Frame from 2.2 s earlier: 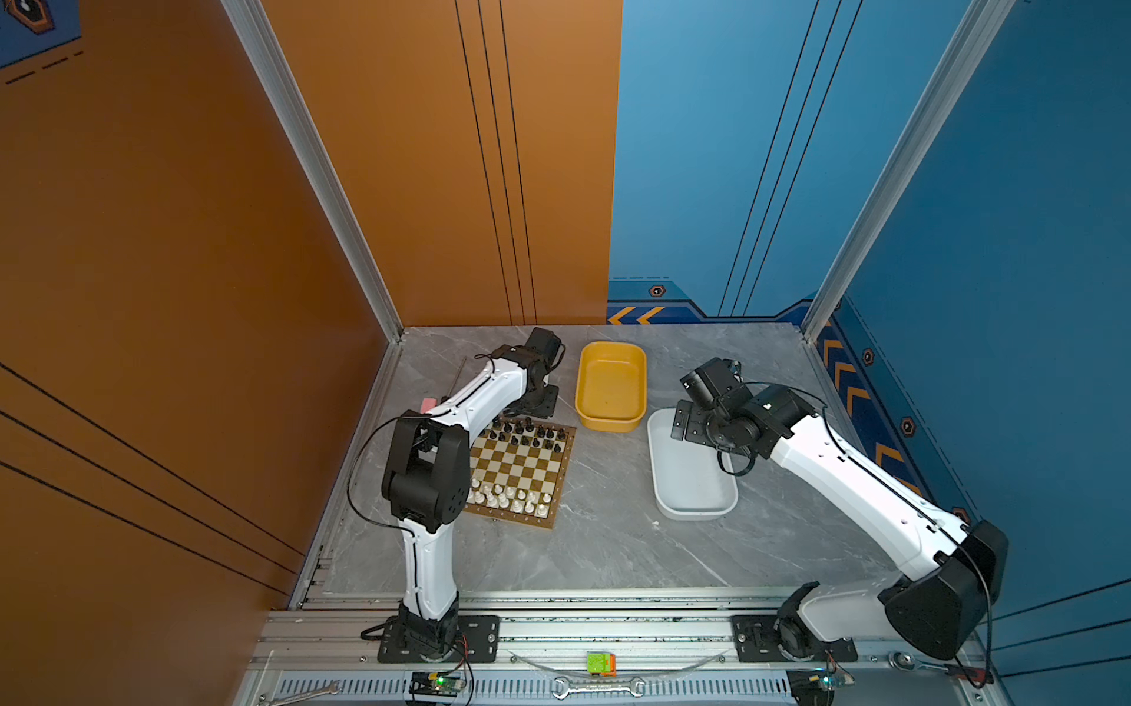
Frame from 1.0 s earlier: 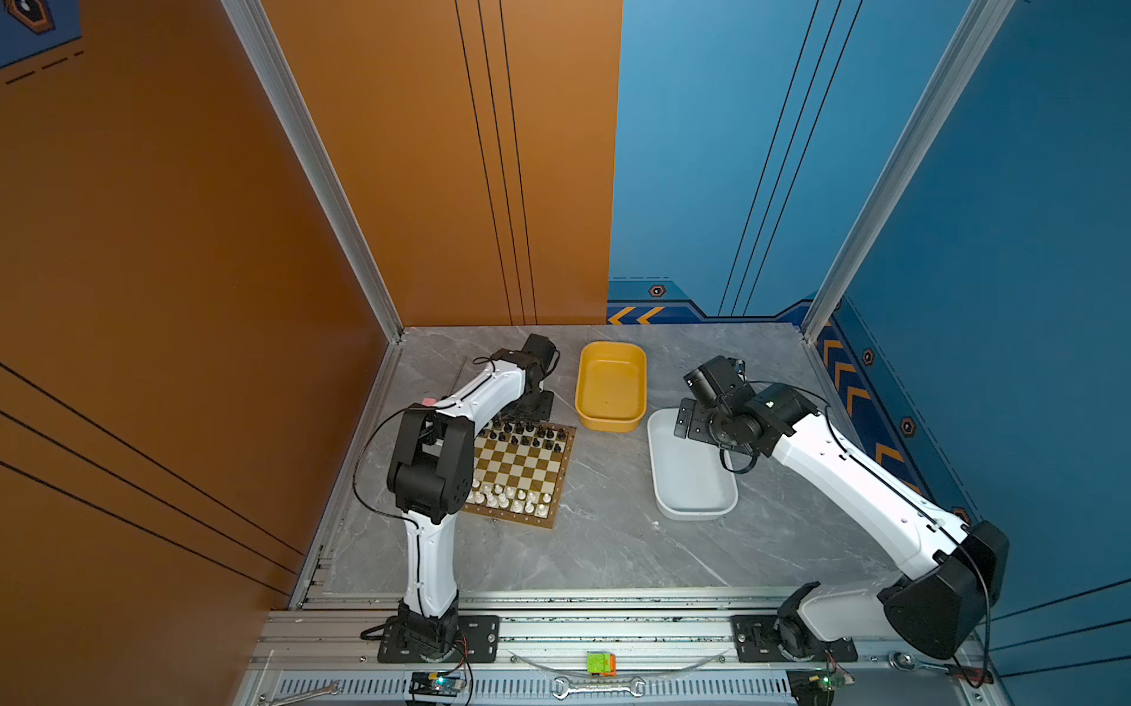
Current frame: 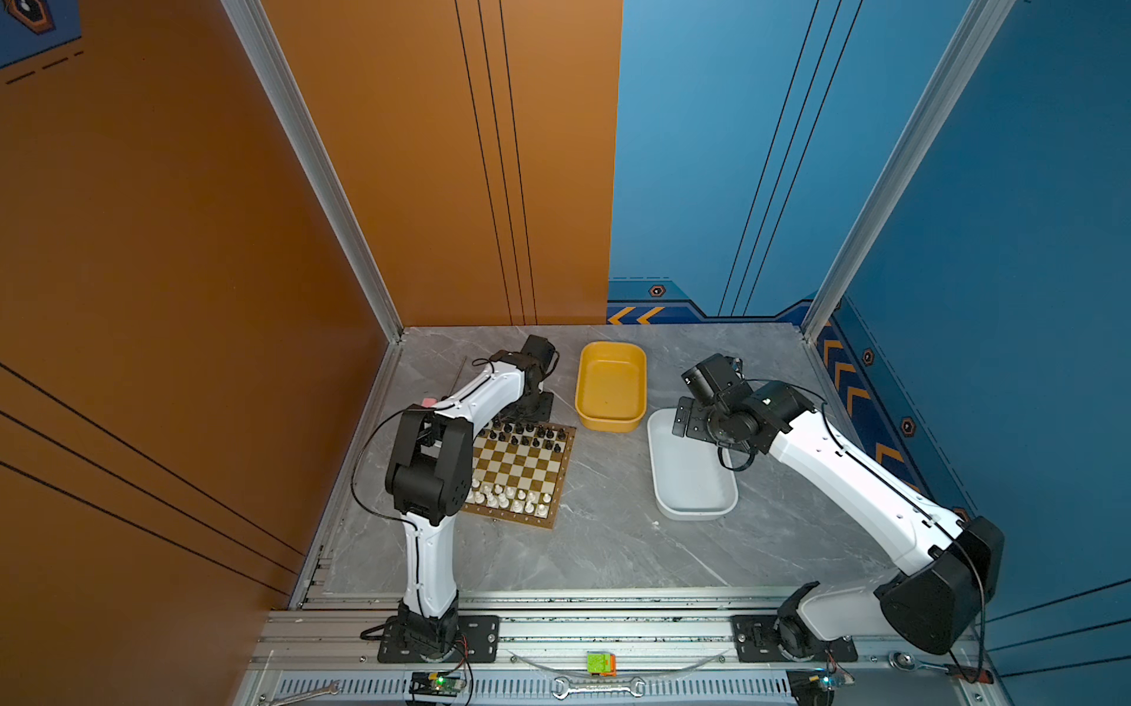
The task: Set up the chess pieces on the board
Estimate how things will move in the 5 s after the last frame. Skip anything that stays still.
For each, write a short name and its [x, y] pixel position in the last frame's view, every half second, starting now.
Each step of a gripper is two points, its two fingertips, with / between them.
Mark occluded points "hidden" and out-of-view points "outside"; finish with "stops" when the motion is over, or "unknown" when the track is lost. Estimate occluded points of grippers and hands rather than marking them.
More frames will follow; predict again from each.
robot's left gripper: [529, 419]/[533, 420] [529, 420]/[533, 421] [526, 424]/[533, 425] [523, 419]/[539, 421] [508, 390]/[545, 393] [405, 432]/[449, 419] [418, 442]/[459, 429] [428, 431]/[469, 423] [438, 432]/[478, 427] stops
robot's right gripper: [683, 420]/[733, 433] [680, 422]/[730, 434] [679, 426]/[730, 438] [683, 426]/[733, 438] [688, 421]/[739, 432] [774, 430]/[827, 448] [768, 447]/[818, 460] [751, 436]/[798, 447] [745, 431]/[791, 438] [744, 424]/[790, 430] [729, 425]/[773, 427]

